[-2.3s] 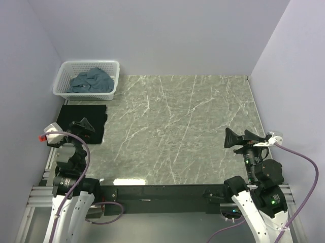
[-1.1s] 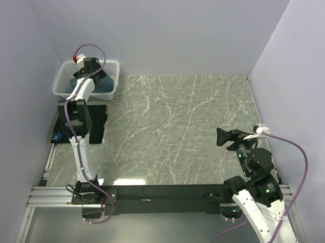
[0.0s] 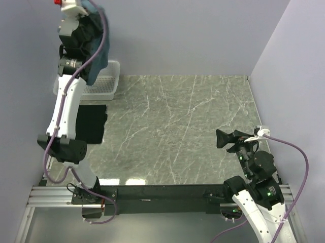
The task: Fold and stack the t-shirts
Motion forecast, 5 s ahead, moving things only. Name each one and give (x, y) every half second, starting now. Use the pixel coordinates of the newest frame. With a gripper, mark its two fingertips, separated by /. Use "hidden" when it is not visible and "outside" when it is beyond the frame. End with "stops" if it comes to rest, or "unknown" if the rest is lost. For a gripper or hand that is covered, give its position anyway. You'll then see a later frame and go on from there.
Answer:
blue t-shirt: (90, 41) (110, 56) (129, 71) (149, 90) (169, 113) (172, 119) (172, 119) (176, 119) (182, 120) (185, 121) (185, 122)
robot's left gripper: (99, 15)/(99, 15) (152, 25)/(152, 25) (134, 46)/(134, 46) (188, 83)/(199, 90) (171, 98)/(186, 101) (121, 118)/(136, 115) (108, 120)/(124, 117) (107, 120)/(123, 117) (113, 121)/(128, 117) (128, 119)/(142, 115) (149, 102)/(160, 104)
robot's right gripper: (217, 129)/(233, 129) (222, 129)/(238, 130) (222, 130)/(238, 130) (220, 130)/(236, 131) (210, 128)/(225, 130) (183, 120)/(197, 120) (168, 120)/(179, 116) (199, 115)/(199, 115) (220, 110)/(220, 110) (213, 143)/(217, 147) (207, 144)/(214, 149)

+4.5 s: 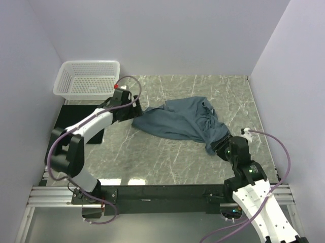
blue t-shirt: (185, 121) (185, 123) (184, 122) (184, 122) (183, 124) (176, 133) (172, 138) (173, 138) (177, 135) (185, 127) (186, 127)
robot's left gripper: (129, 118)/(143, 114) (150, 102)/(161, 104) (157, 104)/(166, 108) (162, 108)/(162, 108) (157, 106)/(157, 106) (139, 166)/(139, 166) (123, 152)/(134, 145) (131, 134)/(142, 128) (133, 123)/(140, 120) (132, 118)/(142, 113) (140, 115)/(153, 111)
robot's right gripper: (212, 144)/(217, 148) (207, 144)/(214, 149) (204, 145)/(211, 149) (204, 145)/(211, 150) (204, 145)/(210, 149) (206, 140)/(213, 145) (208, 122)/(217, 127) (202, 117)/(214, 118) (224, 114)/(224, 114) (231, 107)/(237, 112) (193, 99)/(197, 100)

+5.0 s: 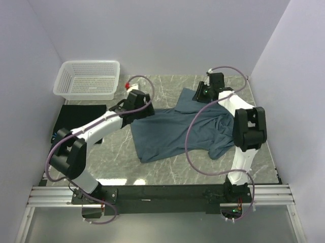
blue t-shirt: (186, 127) (185, 127) (185, 127) (185, 128) (186, 129) (185, 129) (184, 127) (181, 119) (179, 115) stops
robot's left gripper: (140, 115)/(153, 111) (147, 136)/(160, 135) (148, 144)/(160, 143) (143, 149)/(155, 148) (136, 143)/(150, 140) (140, 117)/(149, 116) (138, 112)/(147, 111) (131, 97)/(141, 94) (132, 90)/(147, 86) (136, 130)/(149, 126) (140, 131)/(147, 126)
robot's right gripper: (193, 99)/(197, 101) (185, 103)/(188, 105) (191, 95)/(194, 99) (208, 92)/(211, 96) (213, 90)/(216, 95) (202, 103)/(207, 106) (197, 126)/(203, 128) (191, 108)/(197, 110) (201, 101)/(209, 104) (210, 130)/(218, 133) (211, 136)/(220, 139)

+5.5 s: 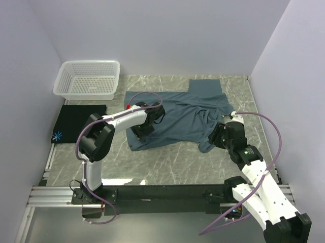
blue t-shirt: (179, 114) (179, 114) (179, 116) (177, 118) (176, 119) (176, 120) (180, 124) (181, 130) (178, 133) stops
robot's left gripper: (139, 139)/(146, 135) (138, 142)/(144, 138) (137, 144)/(137, 144) (133, 157)/(133, 157) (132, 157)/(132, 157) (130, 155)/(130, 155) (125, 153)/(125, 153) (118, 155)/(120, 154) (110, 148)/(125, 140) (123, 122)/(137, 116) (127, 118)/(140, 113)
robot's right gripper: (209, 136)/(218, 139) (209, 136)/(217, 139) (209, 136)/(218, 139) (217, 136)/(228, 142) (218, 134)/(226, 142) (225, 139)/(225, 139) (243, 147)/(243, 147) (236, 161)/(239, 163) (223, 147)/(233, 155) (226, 126)/(233, 134) (229, 117)/(236, 124)

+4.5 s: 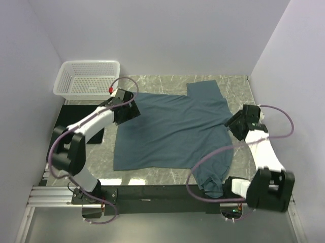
blue t-shirt: (178, 134) (178, 134) (178, 132) (181, 125) stops
robot's left gripper: (124, 121)/(137, 115) (127, 118)/(140, 113) (129, 113)/(142, 109) (130, 105)/(142, 100) (128, 102)/(142, 97) (120, 125)/(135, 117) (116, 148)/(128, 140) (118, 151)/(130, 145) (124, 148)/(128, 146) (122, 148)/(122, 148) (119, 143)/(119, 143)
robot's right gripper: (226, 125)/(234, 133) (229, 116)/(236, 124) (232, 117)/(232, 118) (233, 104)/(233, 104) (230, 92)/(240, 99) (209, 101)/(223, 108) (202, 131)/(217, 135) (204, 135)/(219, 139) (204, 137)/(219, 141) (217, 140)/(230, 148) (221, 149)/(227, 155)

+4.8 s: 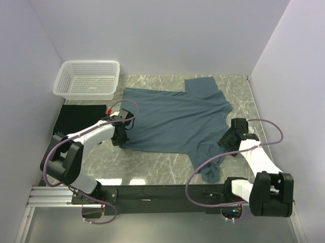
blue t-shirt: (179, 124) (180, 121) (180, 113) (179, 111) (179, 111) (179, 111) (179, 111) (179, 113) stops
robot's left gripper: (120, 144)/(120, 144) (116, 137)/(116, 137) (117, 127)/(117, 127) (118, 124)/(118, 124) (115, 124)/(115, 124) (115, 124)/(115, 124) (114, 124)/(114, 124) (113, 125)/(113, 125) stops
robot's right gripper: (220, 145)/(228, 152) (226, 141)/(226, 141) (229, 120)/(236, 128) (225, 136)/(232, 142) (221, 136)/(228, 143) (217, 141)/(223, 147) (221, 146)/(221, 146) (221, 150)/(224, 154) (204, 150)/(213, 154) (185, 151)/(191, 150) (185, 154)/(185, 154)

